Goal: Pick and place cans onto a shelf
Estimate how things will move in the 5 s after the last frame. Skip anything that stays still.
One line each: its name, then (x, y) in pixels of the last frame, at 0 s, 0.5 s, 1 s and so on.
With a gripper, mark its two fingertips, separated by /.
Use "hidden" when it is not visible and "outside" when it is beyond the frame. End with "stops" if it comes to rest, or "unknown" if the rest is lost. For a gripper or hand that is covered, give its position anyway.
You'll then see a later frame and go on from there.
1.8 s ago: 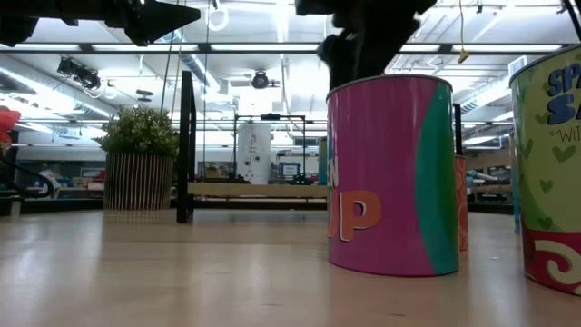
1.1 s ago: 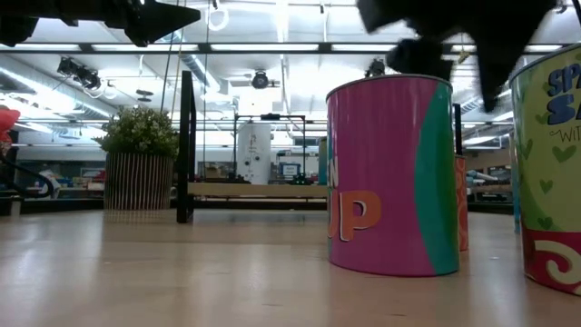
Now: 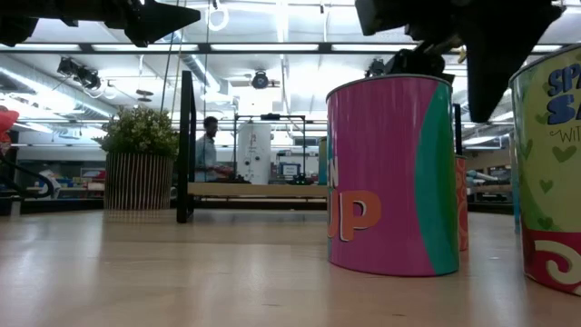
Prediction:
yellow-green spaghetti sauce can: (556, 170) (556, 170) (556, 170) (556, 170) (556, 170) (556, 169) (505, 164) (420, 155) (335, 147) (304, 157) (308, 158)
robot's right gripper: (482, 124)/(430, 140) (493, 32)/(421, 81) outside/(465, 34) outside outside outside/(524, 156) outside/(525, 133) outside/(383, 7) (307, 90)/(298, 91) (300, 150)/(296, 149) (306, 151)/(299, 145)

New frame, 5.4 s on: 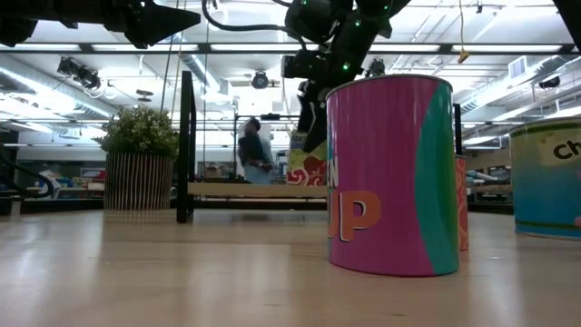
orange patterned can: (432, 203) (432, 203) (432, 203) (432, 203) (432, 203) (432, 203) (432, 203) (432, 203) (432, 203) (431, 200) (427, 185)
robot's right gripper: (306, 151)/(298, 140) (303, 151)/(294, 139) (296, 148)/(289, 135) (293, 145)/(286, 126) (291, 134)/(283, 113) (296, 102)/(280, 106) (372, 55)/(326, 90) (480, 90)/(430, 112) (488, 134)/(429, 142) (486, 183)/(420, 185) (449, 196)/(396, 194)

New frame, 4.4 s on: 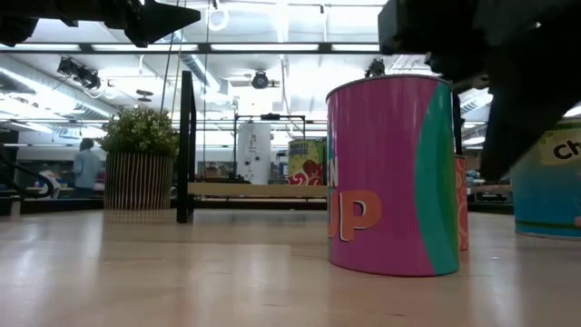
orange patterned can: (432, 203) (428, 188) (408, 170) (335, 147) (316, 157) (318, 166) (318, 168) (319, 169) (318, 168) (317, 167) (319, 161)
robot's right gripper: (492, 181)/(425, 182) (458, 196)/(397, 194) (419, 150)/(385, 152) (342, 147)/(333, 141) (318, 150)/(318, 147) (316, 149)/(321, 140) (305, 131)/(310, 124) (312, 154)/(312, 147) (309, 156)/(311, 154) (307, 155)/(307, 155) (329, 142)/(328, 142)

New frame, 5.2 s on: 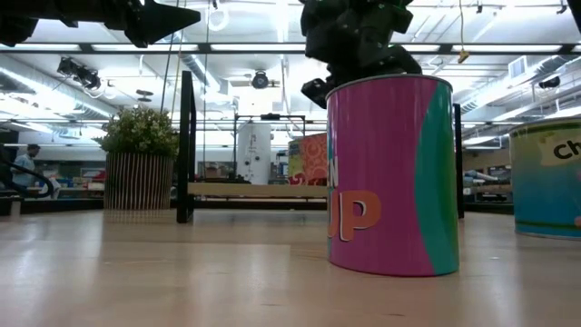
orange patterned can: (320, 157) (320, 159) (321, 163) (322, 166) (325, 166) (322, 166) (318, 165) (299, 163) (294, 163) stops
robot's right gripper: (332, 136)/(332, 136) (333, 139)/(332, 139) (335, 142)/(329, 142) (339, 137)/(330, 136) (351, 148)/(338, 146) (343, 157)/(334, 155) (322, 148)/(322, 148) (302, 139)/(304, 140) (289, 107)/(291, 112) (276, 137)/(280, 138) (280, 133)/(279, 133)

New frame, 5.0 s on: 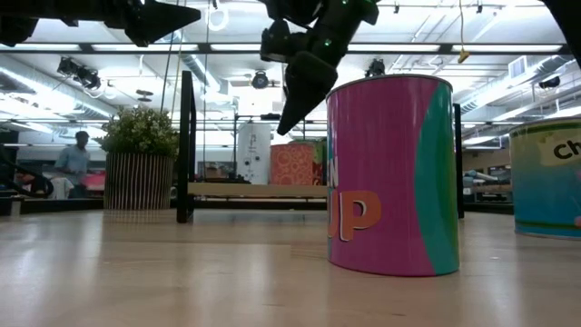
orange patterned can: (291, 164) (290, 163) (288, 164) (301, 164) (315, 167) (318, 167) (318, 167) (317, 167) (315, 168) (323, 168) (326, 168)
robot's left gripper: (200, 14)/outside (202, 17)/outside (202, 18)/outside (202, 18)/outside (202, 19)/outside (202, 19)/outside (202, 19)/outside (202, 19)/outside (202, 25)/outside (202, 31)/outside (202, 32)/outside
robot's right gripper: (280, 133)/(279, 133) (266, 152)/(273, 150) (268, 157)/(273, 156) (309, 147)/(308, 147) (337, 153)/(332, 152) (300, 133)/(296, 132) (294, 140)/(302, 141) (303, 160)/(308, 159) (312, 159)/(312, 159) (334, 156)/(330, 155) (330, 146)/(322, 144)

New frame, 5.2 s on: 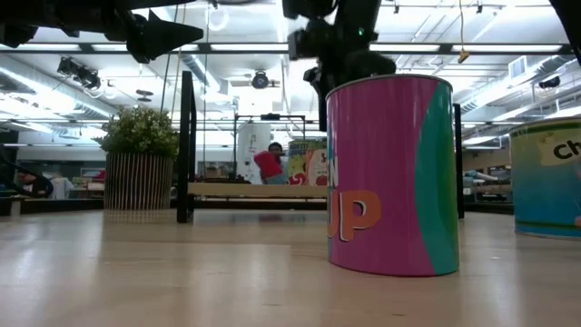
pink and teal soup can: (392, 175) (392, 175) (392, 175) (387, 168) (373, 150) (359, 132) (334, 123) (292, 125) (249, 128) (250, 140) (262, 156)
robot's right gripper: (331, 133)/(323, 132) (332, 80)/(309, 96) (408, 36)/(335, 74) (475, 159)/(384, 166) (473, 165)/(366, 175) (422, 141)/(331, 155) (314, 57)/(280, 75) (261, 108)/(259, 108) (243, 122)/(245, 122) (246, 147)/(247, 145) (255, 150)/(257, 147)

